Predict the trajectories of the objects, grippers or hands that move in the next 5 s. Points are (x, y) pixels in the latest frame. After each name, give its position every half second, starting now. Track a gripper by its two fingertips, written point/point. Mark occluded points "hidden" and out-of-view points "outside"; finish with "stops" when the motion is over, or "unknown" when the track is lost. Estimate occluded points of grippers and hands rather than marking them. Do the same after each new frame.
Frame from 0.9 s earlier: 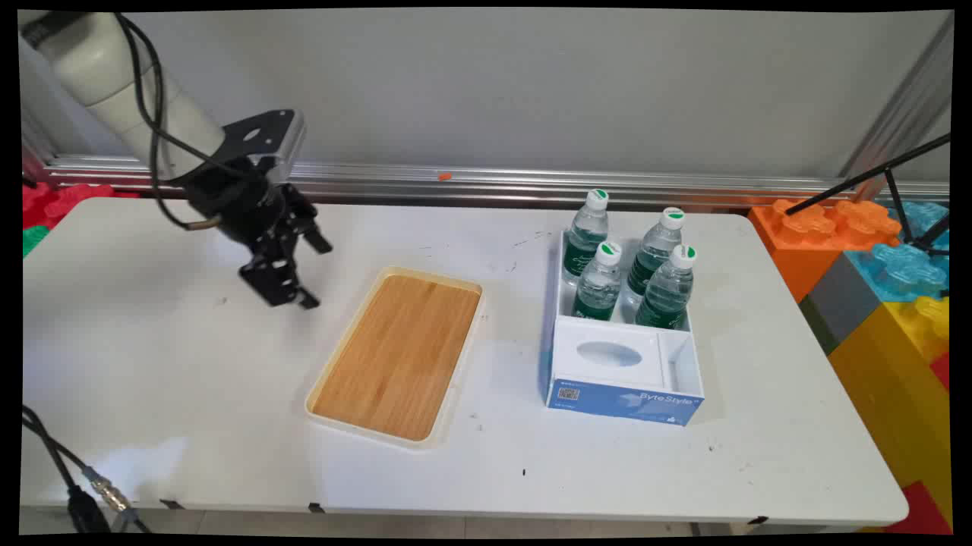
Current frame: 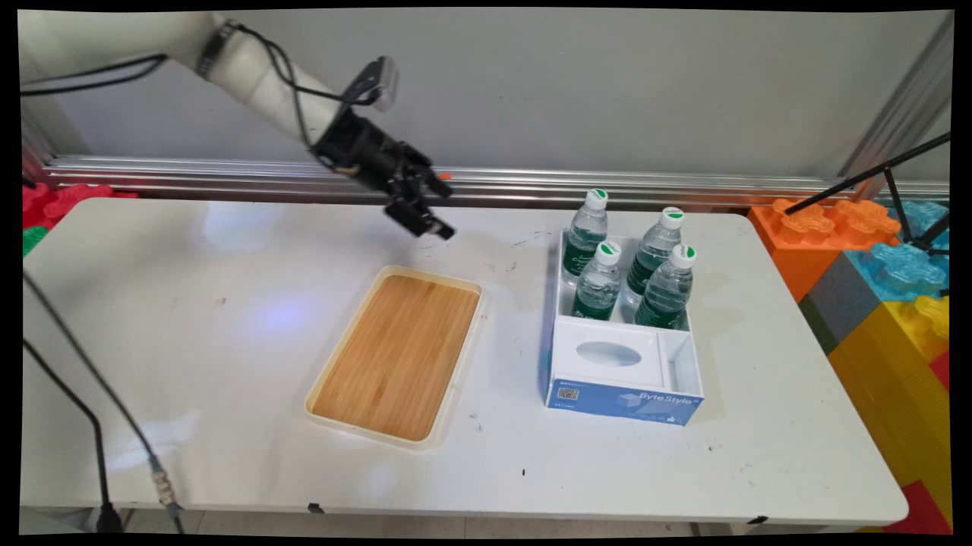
water bottle with green label: (585, 240) (585, 240) (585, 240) (585, 240) (586, 240) (592, 222) (586, 182) (538, 171) (480, 233) (422, 300) (411, 327)
black two-finger gripper: (451, 235)/(450, 194) (524, 232)/(518, 196) (575, 232)/(568, 200) (598, 239)/(590, 208) (601, 243)/(593, 214) (605, 226)/(601, 199) (601, 185)/(597, 159) (552, 172)/(548, 148) (490, 236)/(491, 205) (428, 305)/(432, 267) (417, 336)/(424, 293)

